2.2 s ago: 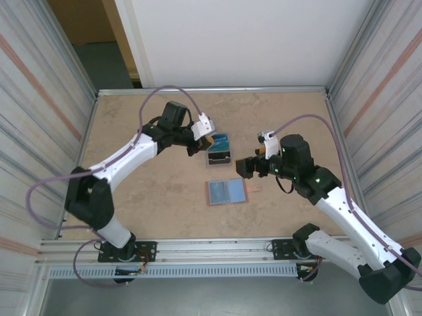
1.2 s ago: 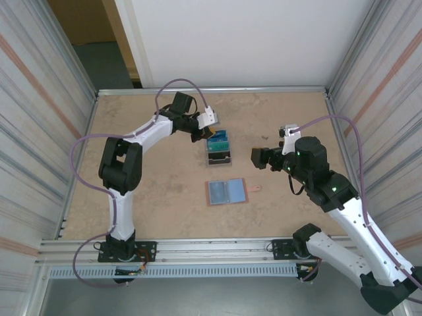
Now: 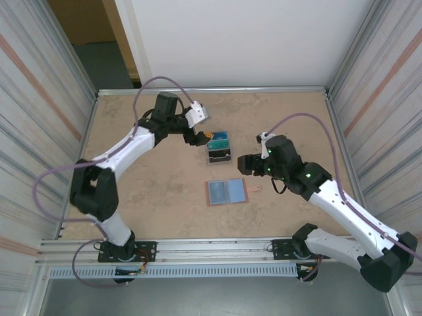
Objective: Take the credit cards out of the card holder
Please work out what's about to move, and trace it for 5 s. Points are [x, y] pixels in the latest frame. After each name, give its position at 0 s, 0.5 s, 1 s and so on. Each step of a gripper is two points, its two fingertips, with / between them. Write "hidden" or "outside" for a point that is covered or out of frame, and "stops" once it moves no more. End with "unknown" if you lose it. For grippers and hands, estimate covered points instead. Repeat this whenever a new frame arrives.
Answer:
pink card holder: [227, 192] [227, 192] [227, 192] [227, 192] [228, 191] [234, 188] [245, 184] [254, 181] [258, 181] [253, 184] [242, 189]
blue credit card: [217, 192] [217, 192] [217, 192] [217, 192] [218, 192] [224, 189] [236, 185] [245, 184] [249, 184] [244, 187] [234, 193]
robot's left gripper: [206, 117]/[213, 134] [168, 143]/[188, 155] [151, 156]/[174, 160] [151, 158]/[174, 161] [157, 157]/[180, 162] [165, 154]/[188, 162] [167, 151]/[191, 160] stops
robot's right gripper: [241, 159]/[260, 156] [221, 185]/[232, 181] [212, 194]/[222, 189] [210, 195]/[220, 191] [214, 192]/[219, 191] [223, 189]/[230, 187] [236, 185]/[244, 183] [253, 181]/[256, 181] [247, 180]/[257, 180] [245, 183]/[255, 182] [245, 182]/[249, 182]

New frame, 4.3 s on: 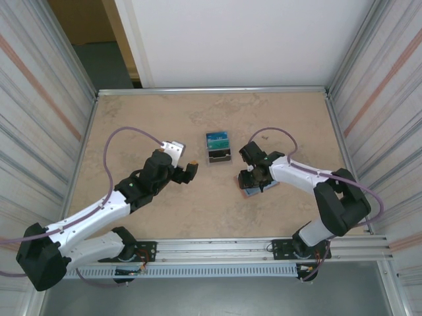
pink card holder: [258, 181] [247, 187] [236, 192] [231, 196] stops
blue credit card: [249, 184] [239, 190] [228, 196] [222, 200] [221, 201] [221, 200] [221, 199] stops
robot's left gripper: [170, 152]/[193, 161] [170, 152]/[193, 161] [171, 152]/[195, 162] [182, 160]/[204, 172] [193, 173]/[215, 185] [191, 185]/[213, 195] [189, 190]/[210, 200] [190, 188]/[211, 197] stops
robot's right gripper: [244, 183]/[255, 181] [247, 182]/[251, 181] [238, 187]/[241, 187] [226, 195]/[230, 194] [235, 187]/[243, 187] [246, 181]/[253, 182] [235, 186]/[239, 186] [229, 192]/[233, 193] [229, 195]/[232, 196] [228, 197]/[230, 197] [227, 196]/[228, 197]

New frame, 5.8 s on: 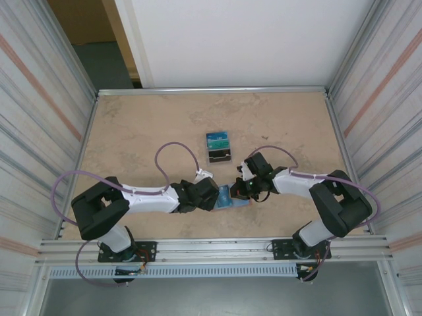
blue credit card: [224, 196] [227, 195] [229, 194] [231, 193] [233, 192] [236, 190] [238, 188] [237, 182] [225, 181] [218, 184] [217, 180]
robot's left gripper: [190, 186]/[211, 195] [190, 186]/[211, 195] [193, 180]/[213, 191] [204, 180]/[224, 193] [205, 180]/[224, 192] [205, 180]/[225, 192] [205, 180]/[224, 192] [200, 170]/[221, 183] [200, 157]/[212, 173] [214, 184]/[214, 185] [212, 178]/[212, 178]
robot's right gripper: [231, 195]/[231, 195] [235, 194]/[235, 194] [237, 193]/[237, 193] [237, 193]/[238, 193] [239, 191]/[240, 191] [233, 191]/[235, 192] [240, 187]/[240, 187] [244, 181]/[245, 181] [227, 179]/[228, 179] [222, 183]/[222, 183] [226, 177]/[232, 170]

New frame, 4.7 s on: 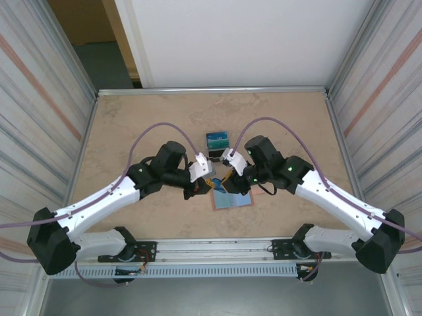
blue credit card: [218, 184] [217, 177] [217, 169] [219, 173] [221, 180] [220, 177] [215, 152] [217, 134] stops
robot's left gripper: [215, 185]/[215, 186] [207, 173]/[207, 174] [211, 170]/[212, 171] [209, 168]/[213, 178] [213, 164]/[216, 177] [218, 181]/[218, 181] [210, 151]/[210, 151] [213, 132]/[214, 132] [217, 131]/[217, 131] stops
robot's right gripper: [222, 184]/[224, 181] [228, 175]/[234, 169] [221, 171]/[224, 165] [223, 173]/[223, 173] [224, 182]/[224, 182] [224, 185]/[225, 182] [228, 178]/[241, 163] [235, 167]/[253, 156] [238, 164]/[257, 155] stops

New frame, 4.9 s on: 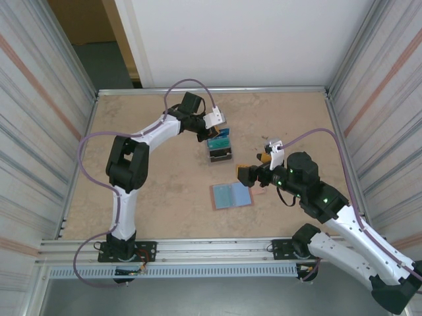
robot's left gripper: [219, 131]/[219, 131] [217, 132]/[217, 133] [216, 130]/[217, 133] [213, 127]/[215, 133] [192, 130]/[209, 149] [158, 160]/[182, 166] [154, 166]/[177, 170] [158, 167]/[181, 171] [174, 166]/[196, 176] [196, 169]/[216, 182] [199, 173]/[218, 187]
robot's right gripper: [238, 165]/[258, 155] [240, 167]/[260, 158] [240, 167]/[260, 158] [241, 168]/[259, 160] [235, 183]/[245, 180] [217, 197]/[225, 194] [215, 202]/[226, 197] [219, 199]/[224, 197] [227, 191]/[231, 190] [244, 189]/[251, 189] [255, 186]/[262, 187]

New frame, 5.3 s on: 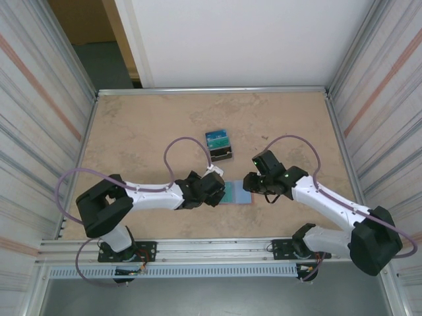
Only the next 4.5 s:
robot's right gripper: [247, 184]/[254, 185] [233, 186]/[237, 187] [228, 188]/[231, 188] [228, 190]/[231, 191] [227, 191]/[229, 191] [228, 191]/[228, 192] [230, 191]/[230, 191] [233, 190]/[233, 190] [237, 190]/[237, 191] [237, 191]/[238, 191]

